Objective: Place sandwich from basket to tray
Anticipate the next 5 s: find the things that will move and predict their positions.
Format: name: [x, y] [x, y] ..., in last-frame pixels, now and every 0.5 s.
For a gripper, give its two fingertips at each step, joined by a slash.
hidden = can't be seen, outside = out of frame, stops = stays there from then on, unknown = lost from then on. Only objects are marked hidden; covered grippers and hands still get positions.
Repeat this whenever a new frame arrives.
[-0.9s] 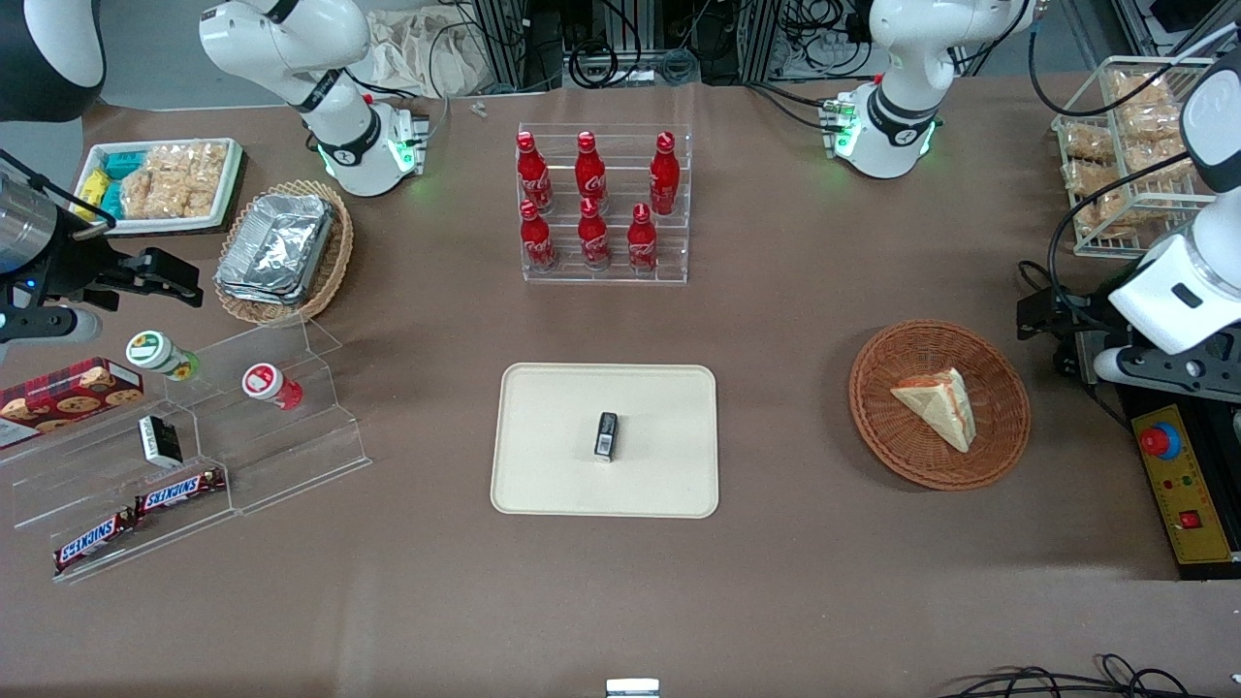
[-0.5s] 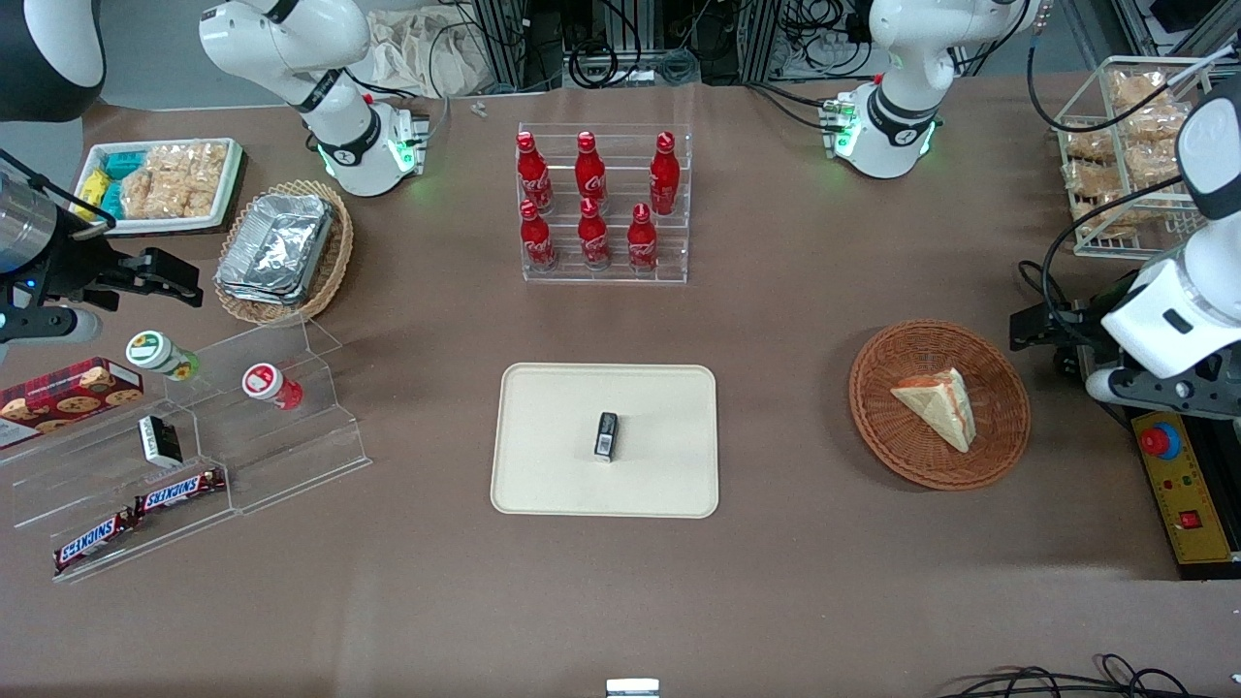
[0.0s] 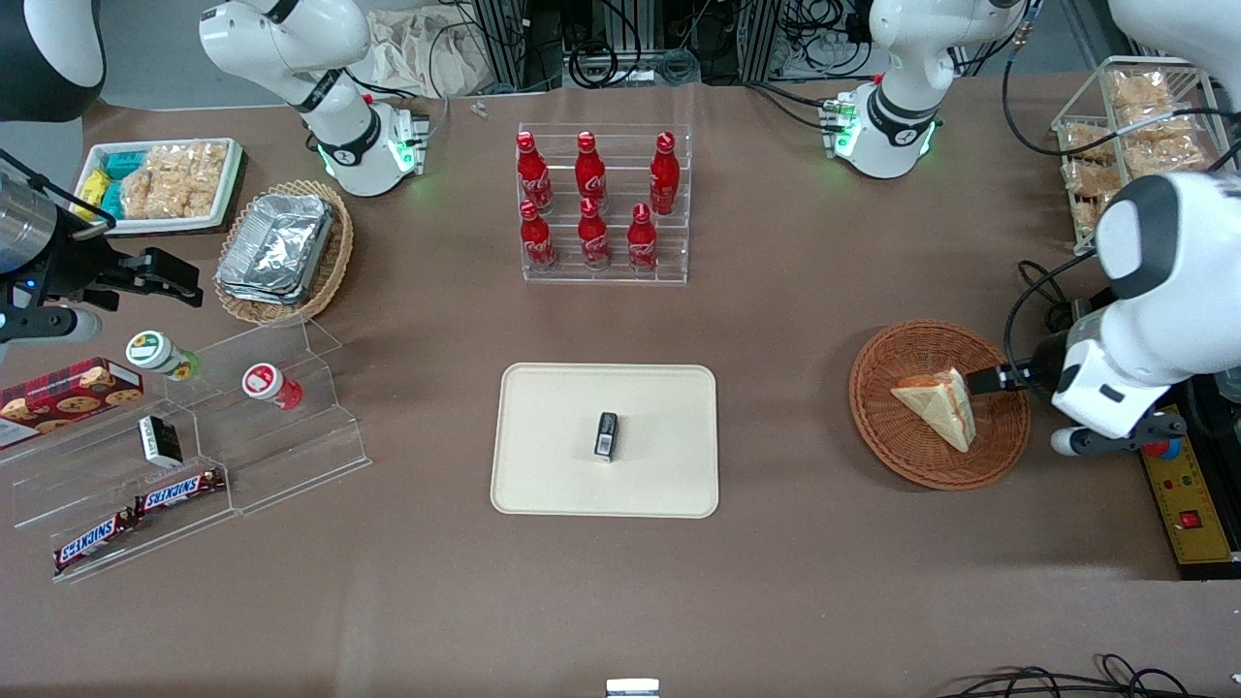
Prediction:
gripper: [975, 395]/[1037, 384] [942, 412]/[987, 384] [936, 414]/[973, 379] [935, 425]/[962, 387] [937, 420]/[947, 403] [966, 409]/[974, 399] [879, 380]/[891, 373] [731, 372]/[744, 372] [673, 398]/[684, 399] [680, 427]/[689, 429] [673, 443]/[704, 444]

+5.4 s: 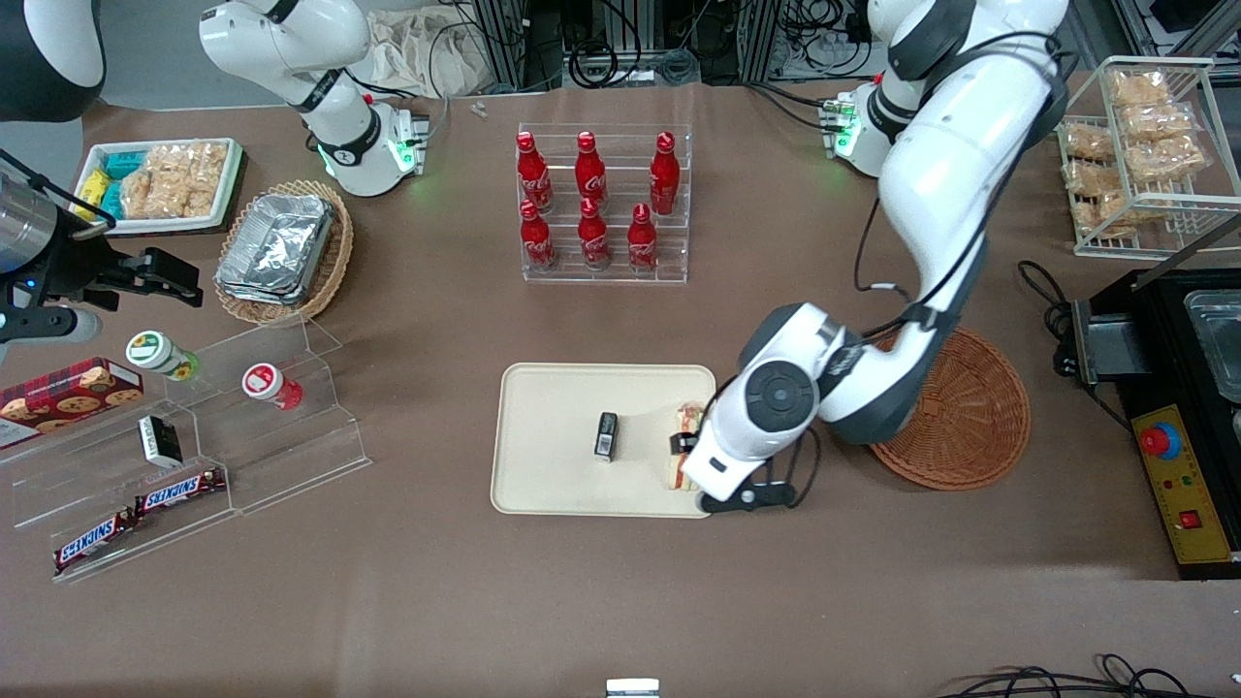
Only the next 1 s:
gripper: [689, 457]/[744, 450] [819, 445]/[883, 434] [947, 369]/[1020, 373]

